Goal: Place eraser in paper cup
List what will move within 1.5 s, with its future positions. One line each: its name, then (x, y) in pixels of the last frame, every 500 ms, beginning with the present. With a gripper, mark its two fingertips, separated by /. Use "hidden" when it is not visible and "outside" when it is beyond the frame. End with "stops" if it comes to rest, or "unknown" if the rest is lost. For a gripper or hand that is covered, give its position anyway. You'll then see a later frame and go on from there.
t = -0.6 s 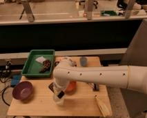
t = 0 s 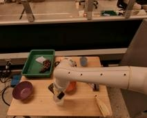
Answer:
black eraser: (56, 91) (57, 93) (57, 94) (57, 95)
robot's right gripper: (60, 94)/(57, 96) (60, 95)/(59, 96) (61, 96)/(59, 98) (65, 92)/(55, 103)

